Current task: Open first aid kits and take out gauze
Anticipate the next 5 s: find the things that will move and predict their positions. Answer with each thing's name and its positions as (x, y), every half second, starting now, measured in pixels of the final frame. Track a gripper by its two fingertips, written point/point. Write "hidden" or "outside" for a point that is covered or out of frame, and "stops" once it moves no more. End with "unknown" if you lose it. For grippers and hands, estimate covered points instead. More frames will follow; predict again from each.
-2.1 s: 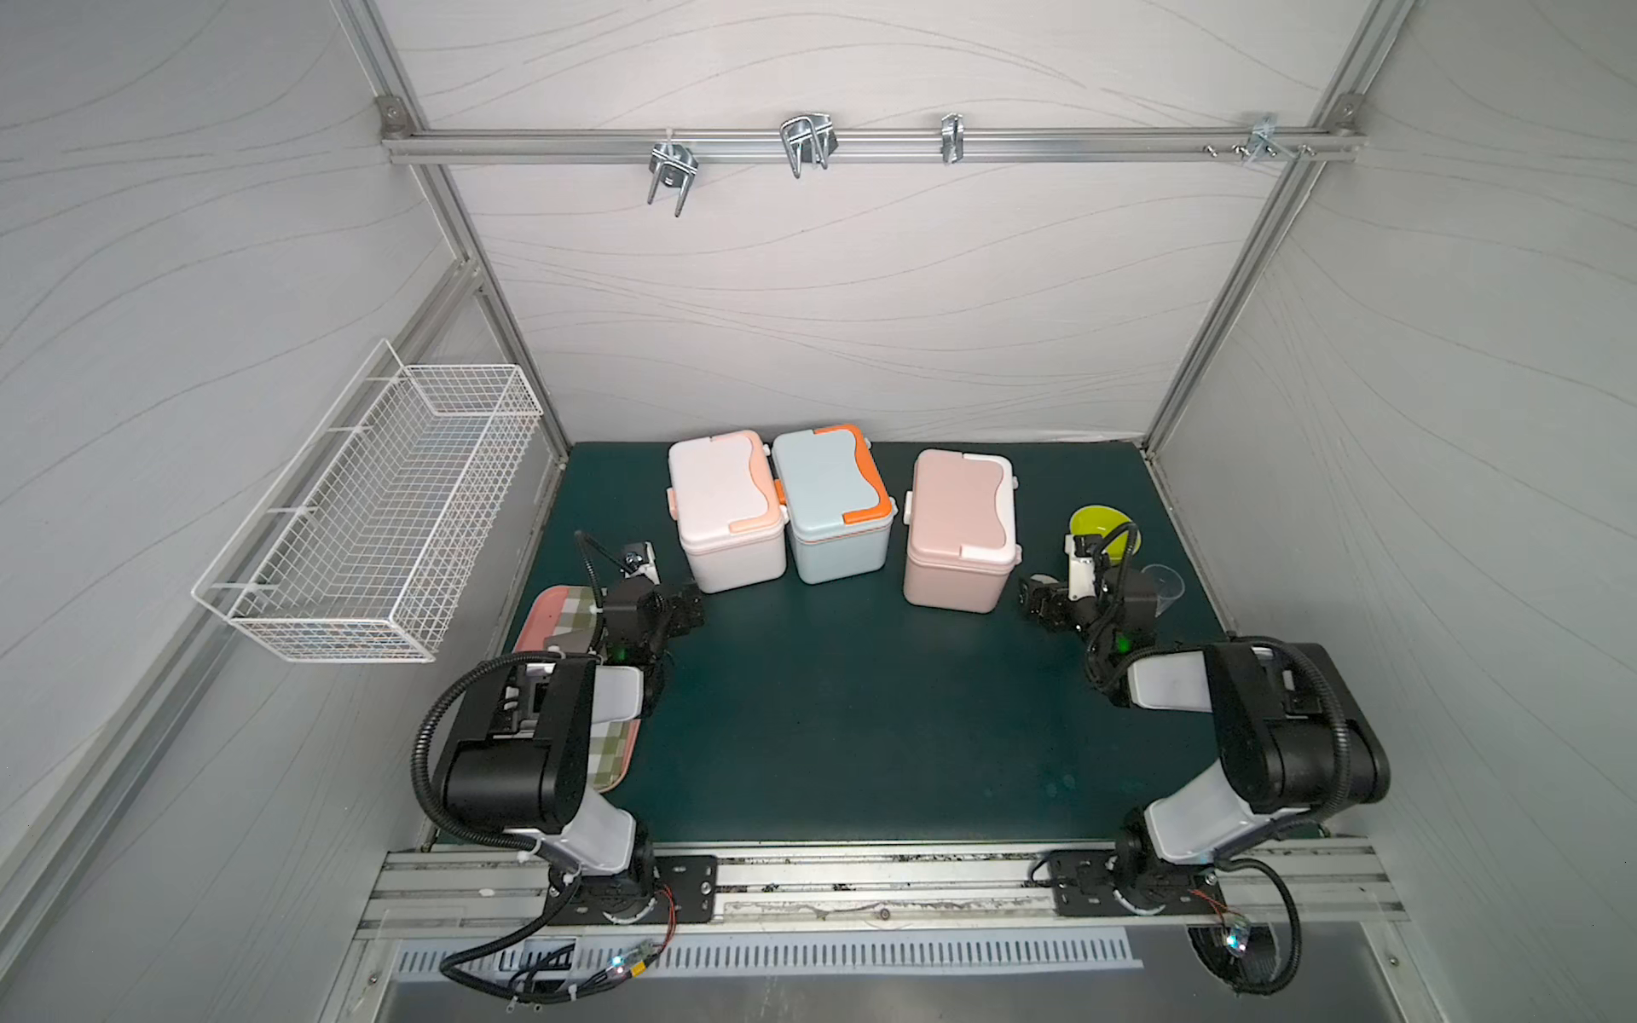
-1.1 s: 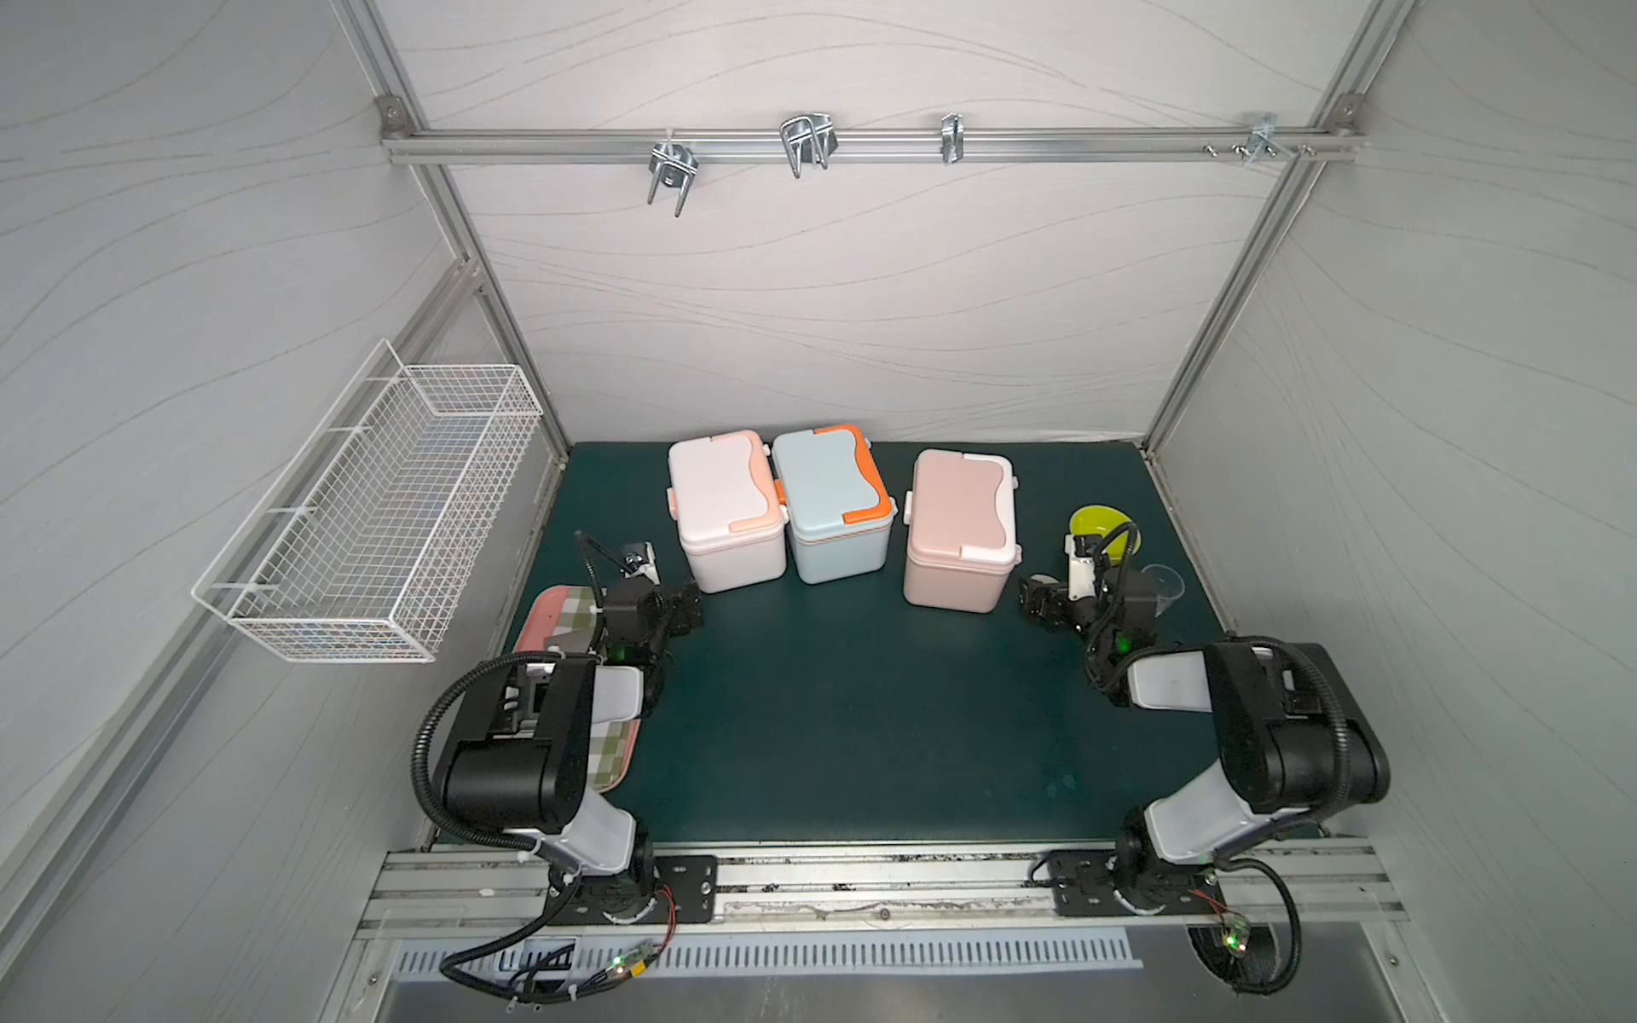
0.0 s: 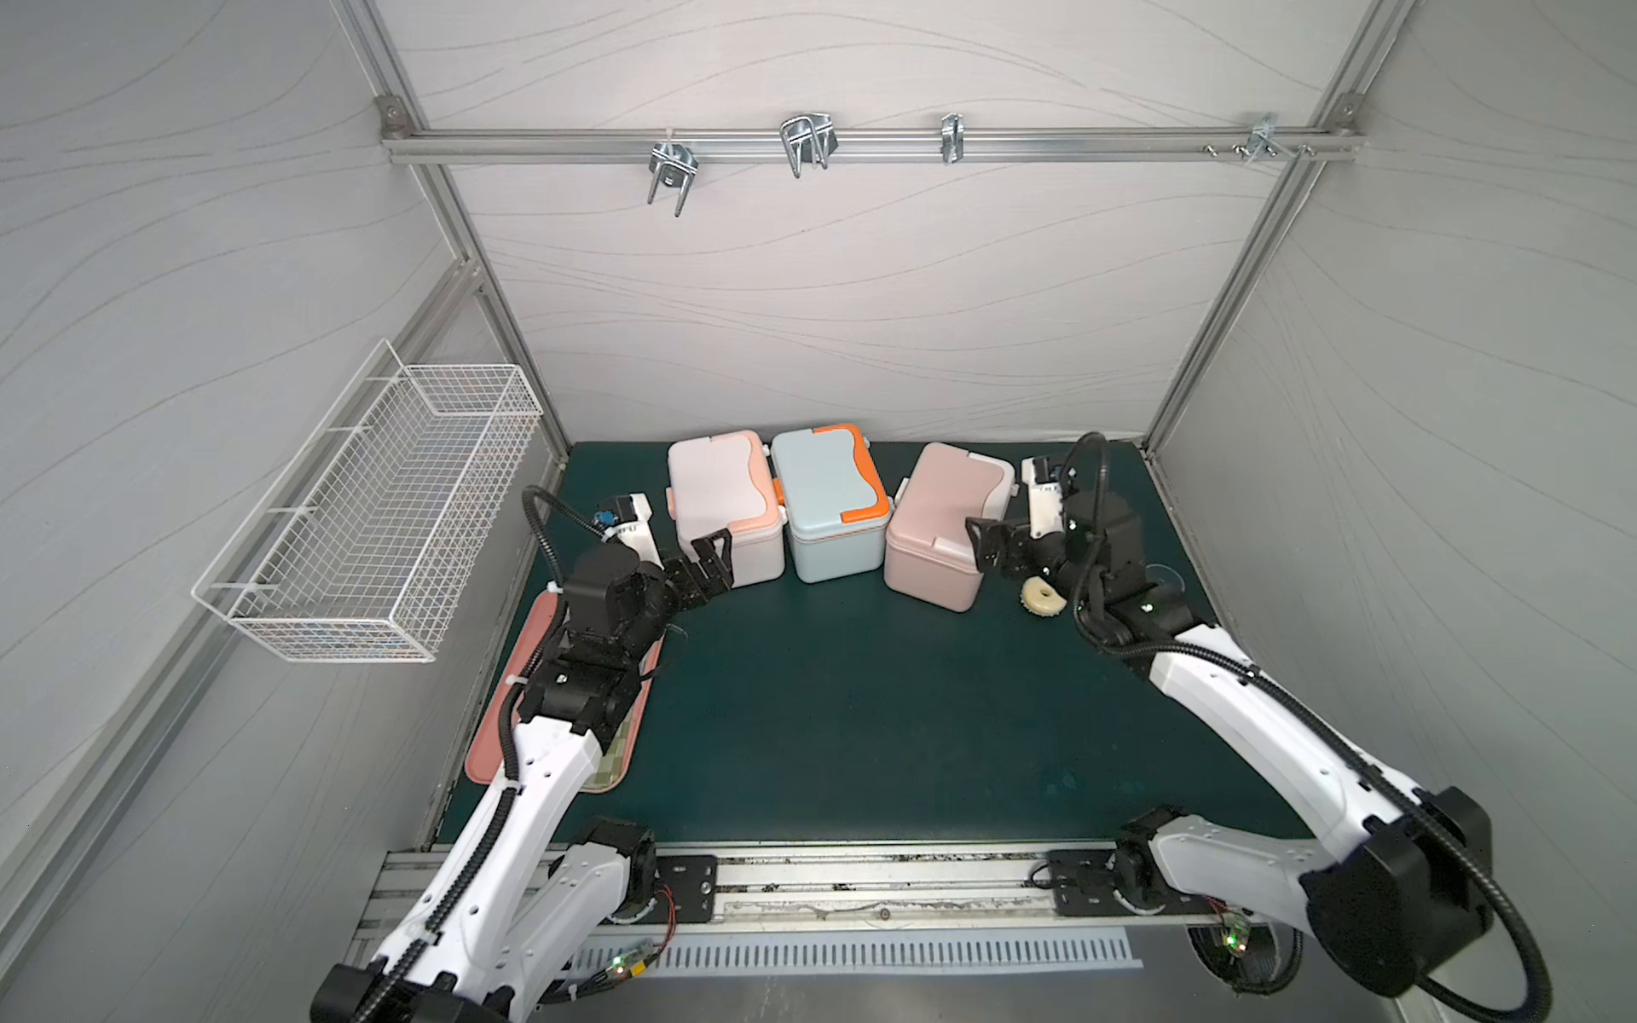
pink first aid box: (949, 524) (949, 524) (949, 524) (949, 525) (948, 536) (937, 576) (910, 648) (925, 657) (946, 669) (931, 671) (923, 673)
left gripper: (701, 537)/(729, 529) (722, 563)/(750, 563) (744, 588)/(770, 596) (757, 607)/(782, 620) (760, 611)/(781, 626) (772, 614)/(788, 633) (807, 622)/(818, 644) (884, 654)/(891, 672) (918, 677)/(923, 691) (875, 639)/(880, 652) (874, 633)/(878, 644)
right gripper: (972, 519)/(967, 532) (959, 485)/(952, 500) (946, 450)/(937, 469) (939, 429)/(930, 449) (935, 435)/(927, 456) (918, 471)/(910, 492) (904, 549)/(896, 567) (957, 587)/(951, 597) (972, 610)/(970, 618) (957, 628)/(954, 638) (945, 640)/(943, 650)

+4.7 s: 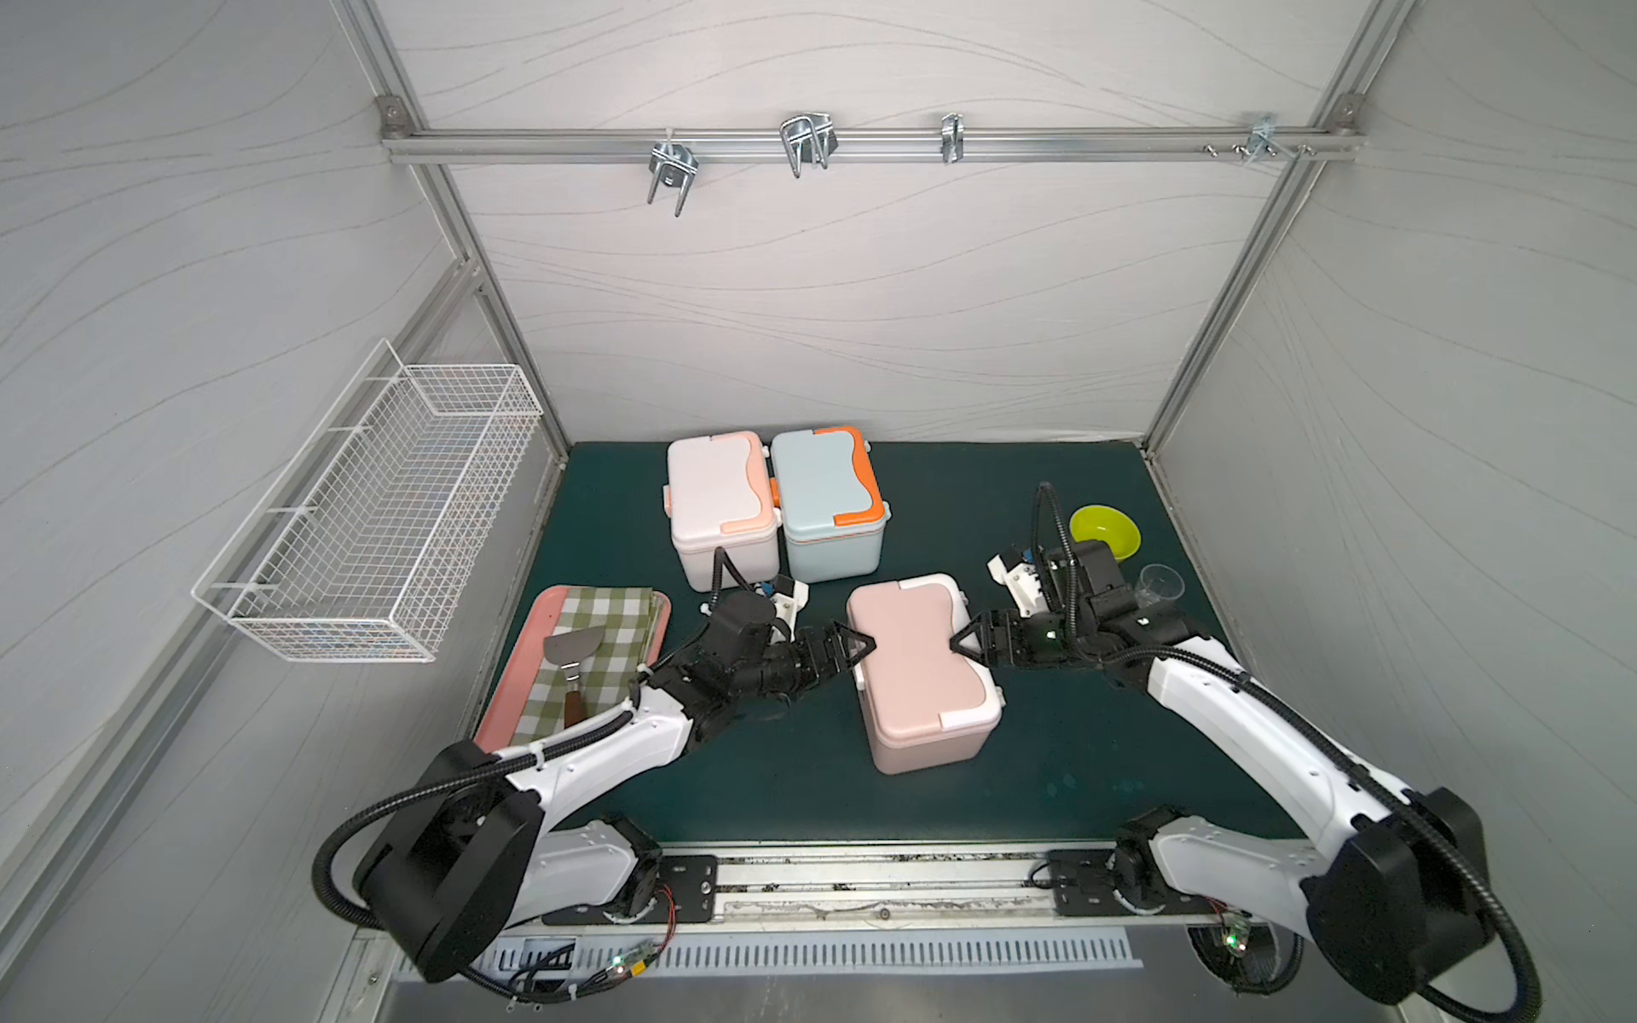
left gripper: (870, 634)/(875, 647) (877, 632)/(880, 642) (875, 644)/(877, 652) (873, 641)/(876, 651) (873, 638)/(876, 649) (872, 637)/(875, 647) (857, 639)/(859, 660) (821, 642)/(836, 660) (850, 655)/(856, 673) (859, 666)/(859, 688) (844, 672)/(846, 695)
right gripper: (952, 637)/(949, 647) (941, 642)/(939, 652) (926, 660)/(923, 670) (905, 655)/(903, 664) (891, 650)/(888, 658) (888, 644)/(885, 655) (880, 639)/(877, 647) (913, 647)/(911, 655) (940, 653)/(938, 663) stops

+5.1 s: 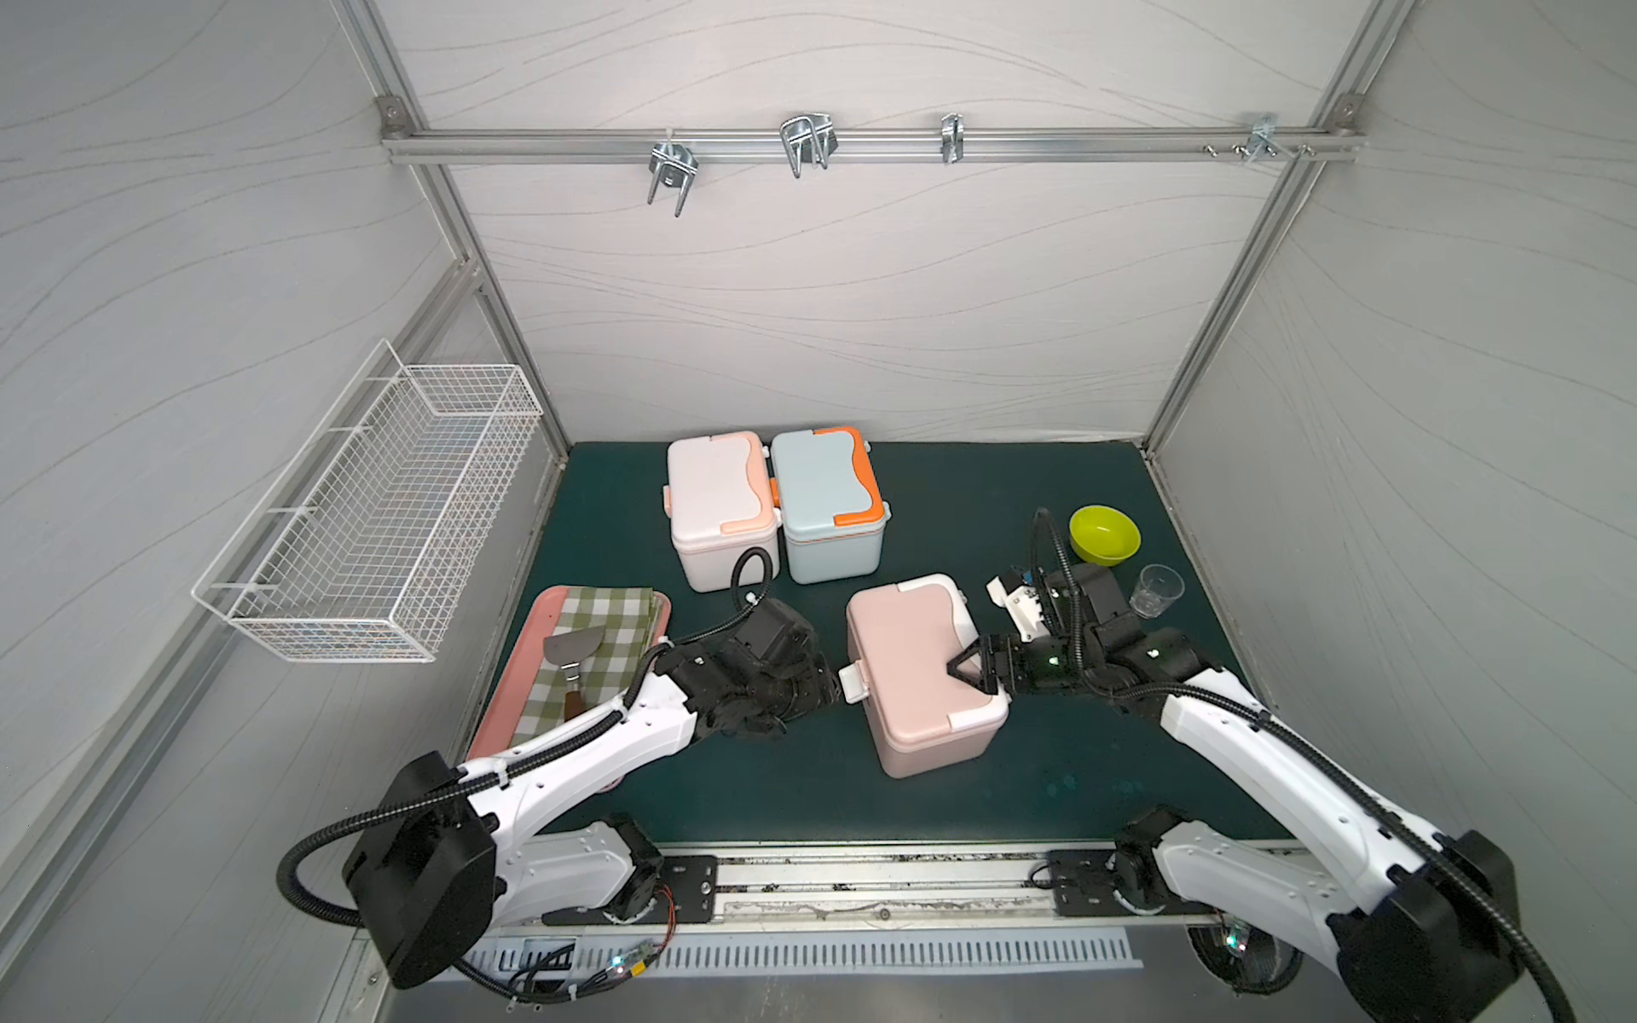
pink first aid box: (926, 675) (898, 680) stops
left gripper: (842, 673)/(844, 696) (808, 665)/(813, 685) (826, 661)/(829, 675) (847, 660)/(850, 670) (864, 654)/(866, 666) (869, 645)/(872, 656) (870, 644)/(872, 655) (874, 642)/(877, 652) (865, 635)/(867, 645) (869, 630)/(872, 639) (886, 616)/(888, 625)
right gripper: (949, 662)/(946, 673) (923, 678)/(921, 688) (929, 673)/(928, 683) (932, 671)/(931, 682) (934, 673)/(931, 683) (934, 673)/(931, 683) (934, 673)/(931, 683) (931, 675)/(929, 685) (917, 672)/(917, 682) (912, 666)/(911, 676) (930, 652)/(929, 662)

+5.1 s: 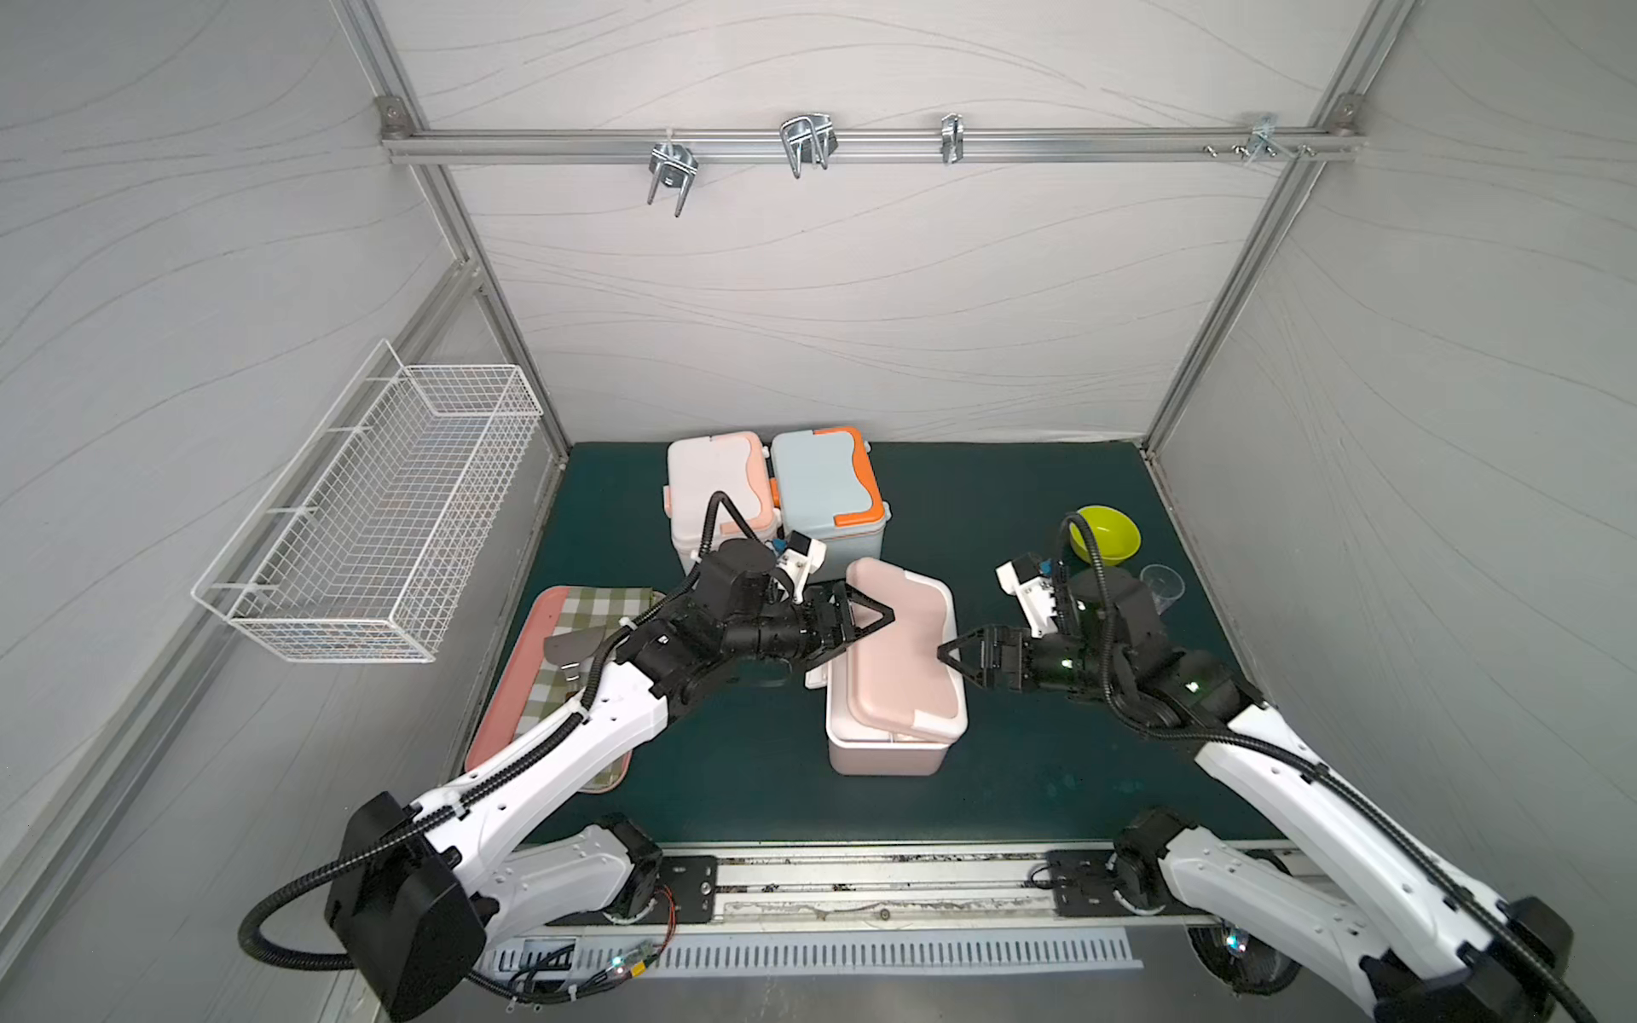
pink first aid box: (895, 670) (905, 665) (905, 665) (908, 665) (911, 665) (915, 665) (927, 665) (938, 667) (946, 675) stops
left gripper: (890, 609)/(893, 619) (972, 588)/(975, 601) (1003, 583)/(1003, 596) (1008, 585)/(1008, 597) (1004, 590)/(1004, 603) (942, 598)/(942, 615) (886, 621)/(886, 651) (841, 640)/(841, 678) (836, 643)/(836, 667) (846, 641)/(845, 661) (875, 634)/(871, 663)
right gripper: (939, 647)/(939, 657) (1015, 642)/(1046, 701) (1041, 652)/(1072, 711) (1035, 647)/(1067, 708) (1039, 642)/(1074, 706) (1033, 644)/(1066, 706) (1025, 637)/(1045, 695) (1021, 631)/(1033, 684) (1035, 627)/(1059, 679) (1034, 625)/(1063, 674) (1010, 626)/(1037, 670)

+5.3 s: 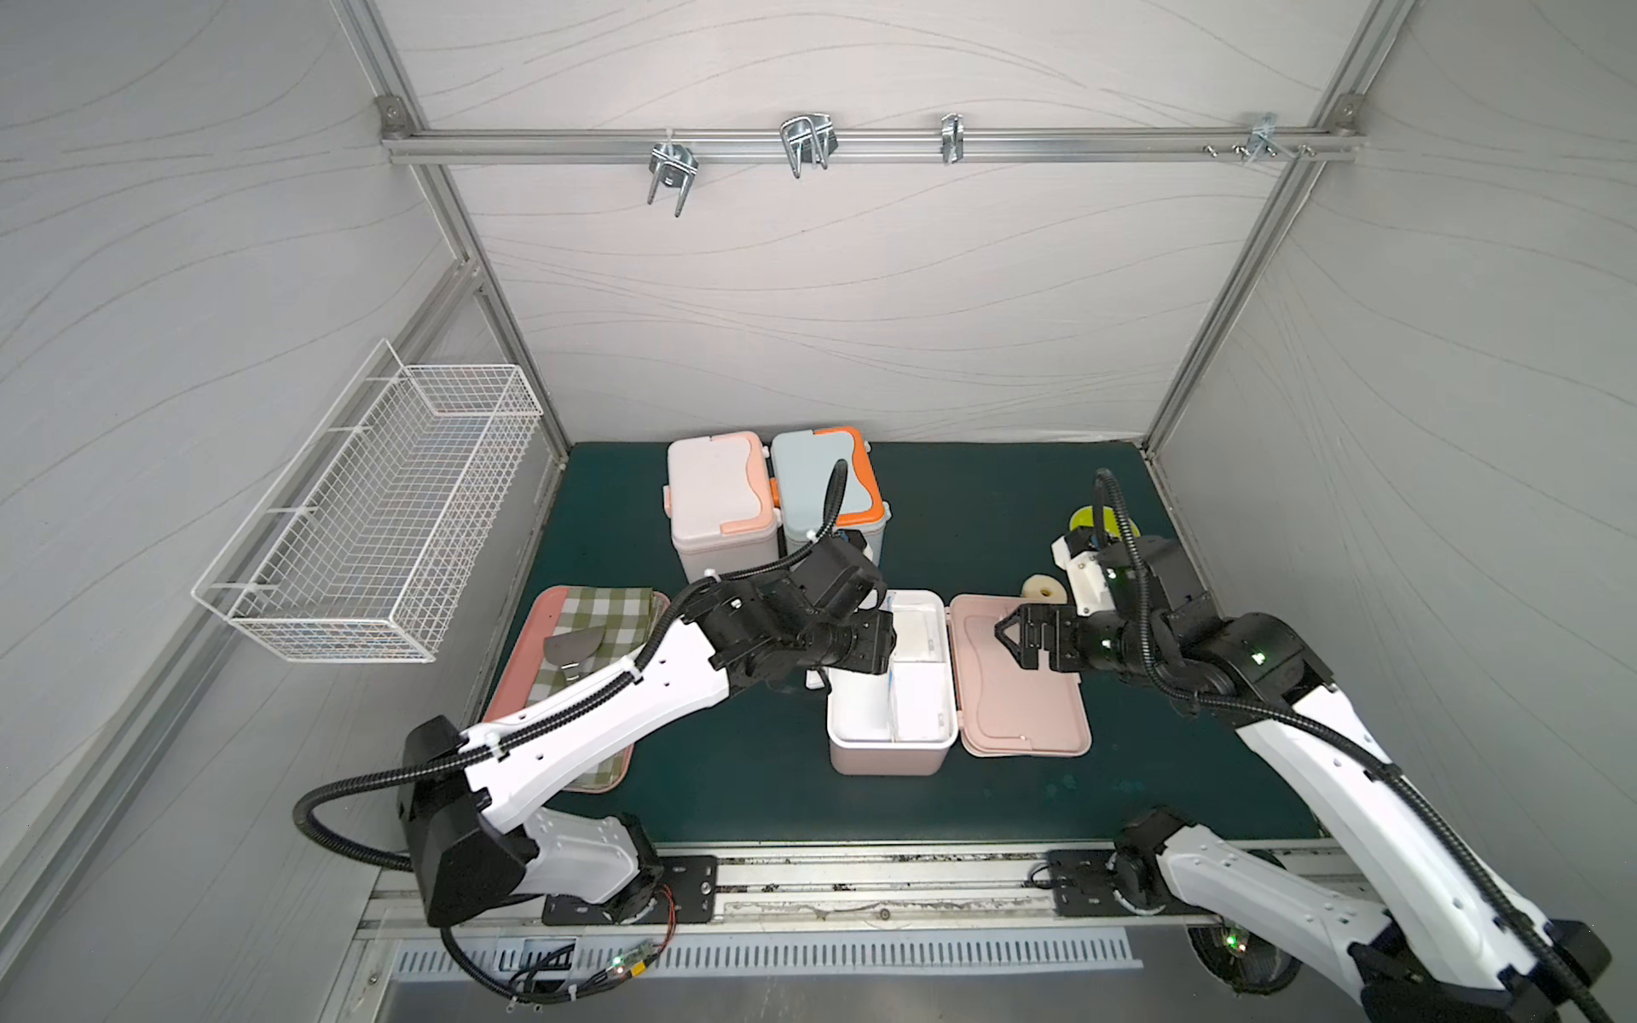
white gauze packet: (913, 629) (913, 629) (913, 629) (913, 629) (908, 617) (812, 628) (740, 643) (729, 652) (716, 650) stops
left gripper: (893, 629)/(888, 665) (903, 621)/(895, 647) (911, 632)/(903, 642) (908, 629)/(903, 637) (894, 610)/(889, 620) (803, 612)/(797, 620) (736, 621)/(728, 627) (726, 632)/(719, 637) (726, 627)/(711, 634) (726, 621)/(703, 632) (780, 610)/(772, 640)

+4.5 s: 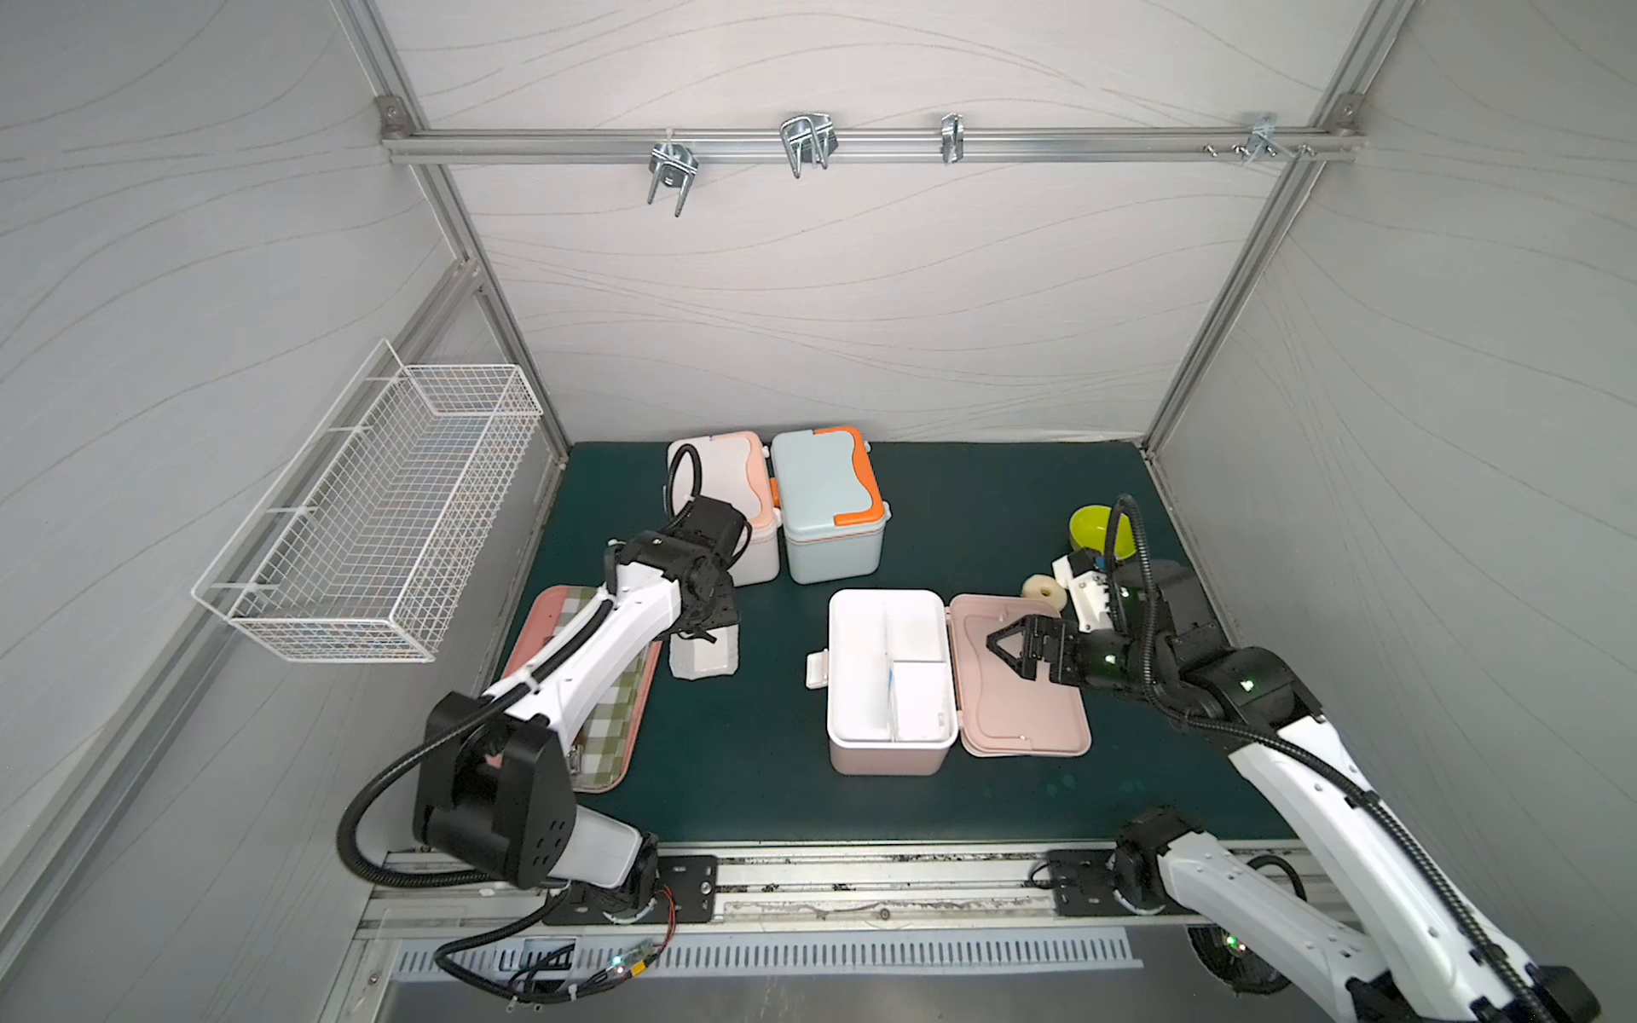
white gauze packet: (918, 701) (918, 701) (918, 701) (918, 701) (918, 701) (918, 701) (918, 701) (812, 665) (734, 719) (721, 724) (708, 729)
left gripper: (726, 621)/(703, 632) (780, 610)/(772, 640) (819, 610)/(819, 651) (867, 626)/(863, 670) (910, 669)/(900, 698) (921, 699)/(915, 711) (912, 696)/(907, 707) (793, 658)/(790, 668) (726, 691)/(719, 698) (720, 697)/(711, 702) (714, 703)/(703, 706)
right gripper: (985, 637)/(1023, 678) (976, 638)/(1011, 673) (964, 634)/(996, 663) (978, 628)/(1003, 659) (1005, 636)/(1027, 669) (1011, 642)/(1034, 675) (1006, 637)/(1033, 673) (967, 641)/(1009, 679) (934, 650)/(975, 683) stops

